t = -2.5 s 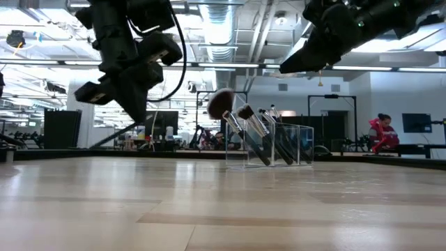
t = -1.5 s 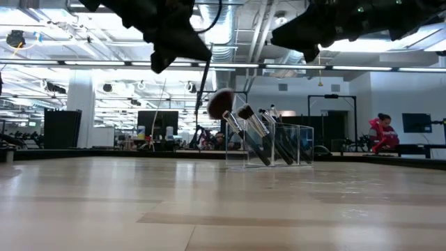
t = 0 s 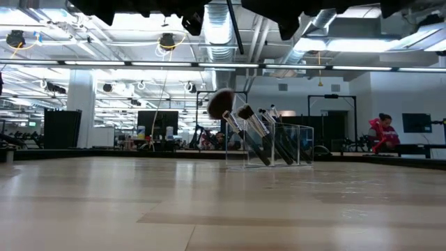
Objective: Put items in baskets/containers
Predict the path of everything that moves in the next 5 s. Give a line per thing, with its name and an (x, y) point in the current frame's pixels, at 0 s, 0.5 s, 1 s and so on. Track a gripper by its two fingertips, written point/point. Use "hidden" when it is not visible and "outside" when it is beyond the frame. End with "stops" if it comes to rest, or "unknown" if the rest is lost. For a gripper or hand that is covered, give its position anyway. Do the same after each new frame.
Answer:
thin black makeup brush: (233, 20) (232, 19) (231, 19) (232, 19) (232, 19) (231, 19) (231, 21) (230, 24) (229, 25) (230, 29) (231, 34)
robot's right gripper: outside/(243, 4) outside/(227, 4) outside outside/(219, 3) outside/(219, 2) outside outside outside outside/(220, 0) outside/(220, 1) (221, 14)/(221, 15)

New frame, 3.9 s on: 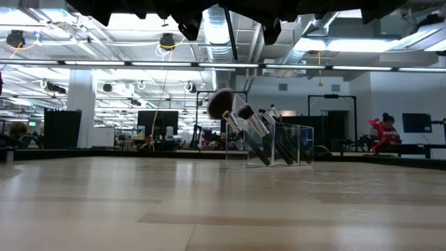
thin black makeup brush: (229, 24) (230, 28) (231, 33) (232, 39) (232, 44) (228, 48) (233, 52) (261, 60) (279, 84) (293, 105) (296, 110)
robot's left gripper: outside outside (205, 0)/outside outside (204, 8)/outside (203, 10)/outside (193, 4)/outside (188, 1)/outside stops
robot's right gripper: outside/(220, 0) outside/(220, 0) (221, 13)/(221, 13) (224, 25)/(224, 25) (225, 34)/(226, 35) (222, 40)/(222, 41) (221, 42)/(221, 43) (257, 42)/(258, 42) (279, 78)/(279, 79) (288, 96)/(288, 96) (289, 102)/(289, 102)

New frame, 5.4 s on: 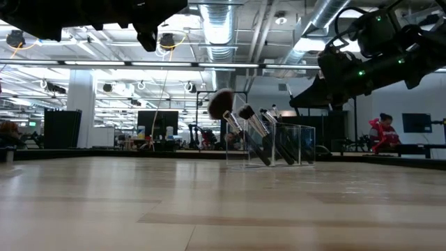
thin black makeup brush: (298, 114) (291, 134) stops
robot's left gripper: (187, 1)/outside (187, 1)/outside (188, 4)/outside (188, 4)/outside (188, 4)/outside (190, 8)/outside (191, 3)/outside (192, 6)/outside outside outside outside
robot's right gripper: (289, 104)/(289, 104) (290, 106)/(290, 106) (290, 107)/(290, 107) (288, 101)/(288, 101) (285, 66)/(284, 66) (287, 45)/(286, 45) (290, 39)/(290, 39) (293, 31)/(293, 31) (293, 28)/(293, 28) (305, 19)/(305, 19) (317, 31)/(317, 31)

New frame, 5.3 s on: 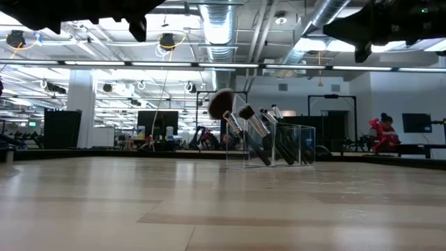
robot's left gripper: outside outside (127, 1)/(127, 1) (122, 19)/(122, 19) (120, 29)/(120, 29) (118, 27)/(118, 27) (115, 31)/(115, 30) (119, 34)/(119, 34) (119, 42)/(119, 42) (122, 50)/(122, 50) (122, 48)/(122, 48)
robot's right gripper: (322, 29)/(322, 29) (330, 30)/(330, 30) (337, 31)/(337, 31) (351, 38)/(351, 38) (352, 48)/(352, 48) (350, 46)/(350, 46) (349, 50)/(349, 50) (350, 52)/(350, 52) (350, 60)/(350, 60) stops

